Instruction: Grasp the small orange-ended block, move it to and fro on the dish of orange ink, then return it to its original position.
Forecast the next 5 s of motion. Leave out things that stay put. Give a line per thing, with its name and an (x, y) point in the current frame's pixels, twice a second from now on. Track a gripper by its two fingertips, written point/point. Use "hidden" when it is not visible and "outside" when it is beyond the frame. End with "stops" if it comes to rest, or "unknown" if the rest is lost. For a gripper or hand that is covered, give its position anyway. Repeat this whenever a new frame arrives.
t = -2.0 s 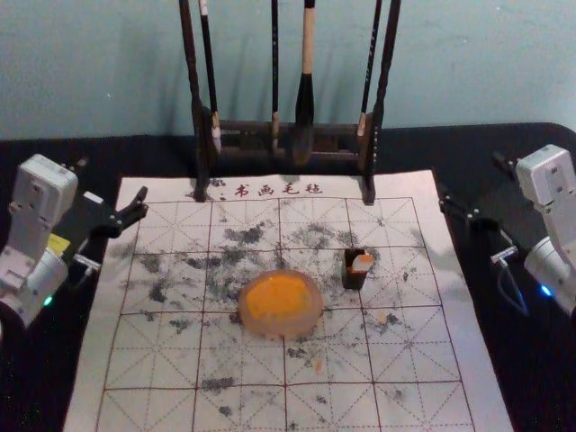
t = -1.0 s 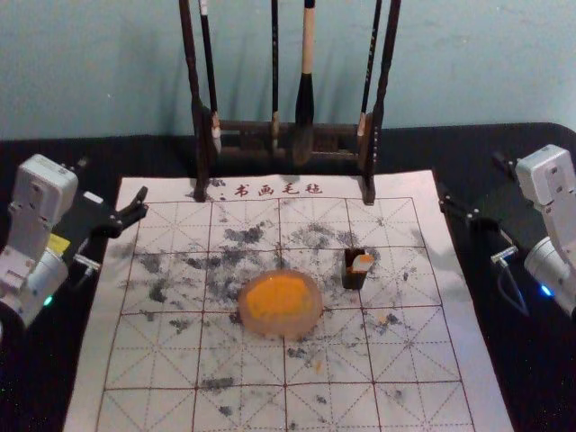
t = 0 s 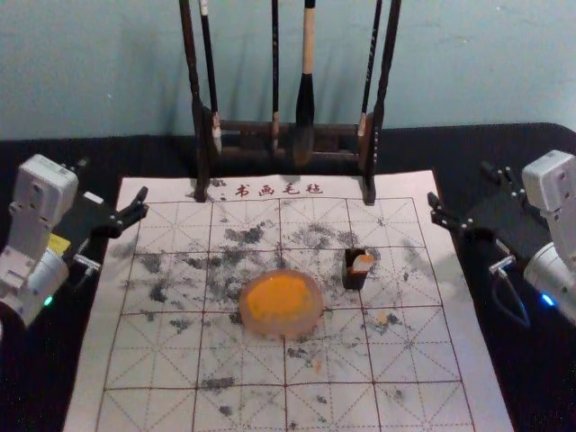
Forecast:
orange ink stick: (359, 267) (359, 267) (359, 267) (359, 267) (359, 267) (359, 267) (359, 267) (359, 267) (360, 265) (360, 260) (356, 250)
robot's right gripper: (431, 194)/(481, 164) (400, 244)/(435, 198) (369, 285)/(393, 230) (355, 284)/(374, 231) (353, 273)/(370, 222) (351, 279)/(366, 226) (350, 278)/(365, 225) (352, 269)/(362, 233) (357, 257)/(361, 245) (356, 251)/(358, 243) (361, 235)/(363, 226)

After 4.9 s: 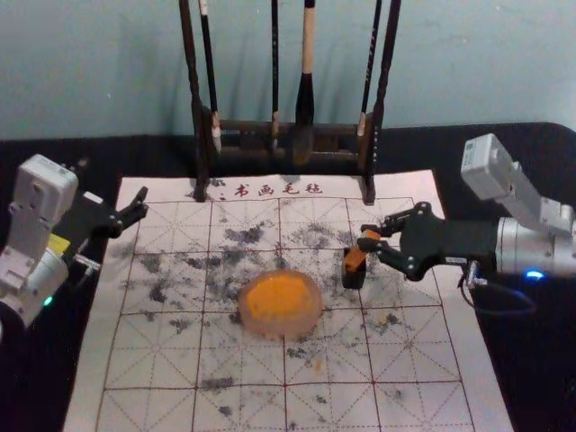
orange ink stick: (362, 250) (335, 248) (312, 252) (292, 267) (281, 272) (279, 272) (282, 273) (287, 274) (297, 282) (294, 294) (280, 298)
robot's right gripper: (360, 239)/(362, 230) (341, 229)/(343, 220) (299, 247)/(299, 238) (283, 259)/(283, 250) (272, 260)/(273, 251) (272, 260)/(272, 251) (273, 261)/(273, 252) (279, 259)/(280, 251) (290, 267)/(290, 259) (287, 284)/(287, 275) (273, 290)/(272, 281)

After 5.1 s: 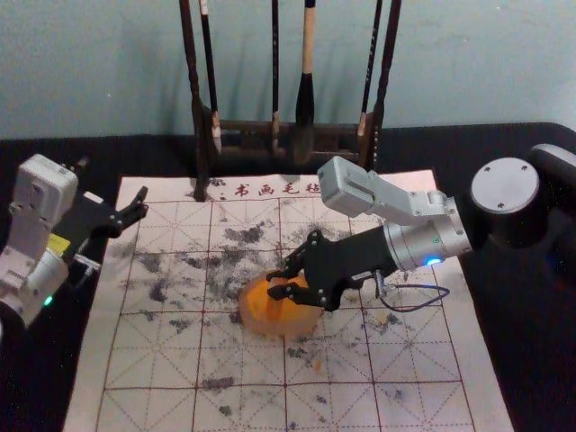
orange ink stick: (276, 299) (264, 287) (273, 281) (283, 275) (285, 278) (281, 287) (278, 296) (272, 291) (269, 285) (279, 285) (289, 286)
robot's right gripper: (269, 289)/(268, 280) (257, 275)/(256, 266) (259, 265)/(259, 257) (275, 258)/(275, 250) (286, 264)/(286, 255) (291, 282)/(290, 272) (276, 289)/(275, 280) (261, 284)/(260, 275) (263, 272)/(263, 263) (273, 262)/(273, 253) (285, 263)/(285, 255)

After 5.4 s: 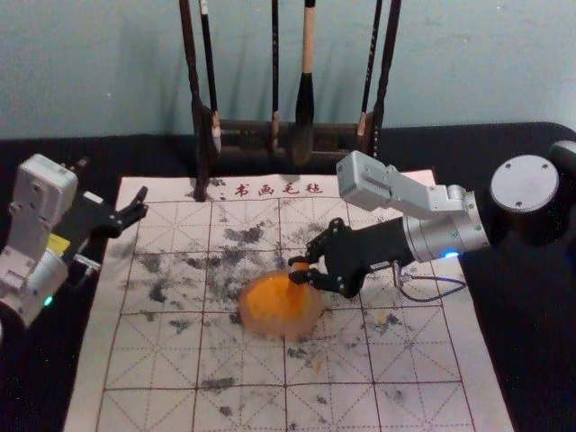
orange ink stick: (297, 286) (288, 294) (275, 292) (268, 287) (274, 281) (279, 276) (283, 263) (318, 240) (355, 232) (368, 237) (364, 243)
robot's right gripper: (290, 272)/(290, 263) (285, 286)/(284, 276) (268, 285)/(267, 276) (259, 272)/(259, 263) (267, 263)/(267, 255) (273, 263)/(273, 254) (276, 254)/(276, 245) (303, 228)/(304, 218) (359, 221)/(360, 211) (365, 230)/(366, 221) (359, 234)/(360, 225)

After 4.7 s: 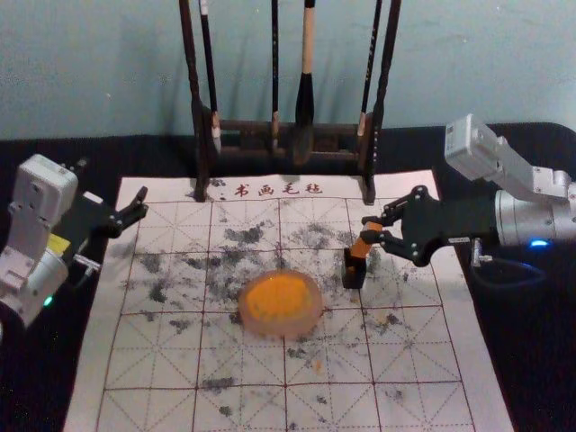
orange ink stick: (365, 240) (362, 245) (363, 248) (362, 258) (359, 260) (359, 261) (358, 266) stops
robot's right gripper: (362, 231)/(363, 223) (357, 236)/(358, 227) (359, 238)/(360, 229) (357, 248)/(357, 240) (354, 252)/(355, 243) (353, 253)/(355, 242) (350, 266)/(354, 229) (350, 275)/(357, 220) (356, 203)/(385, 152) (396, 184)/(441, 156) (399, 192)/(444, 167)

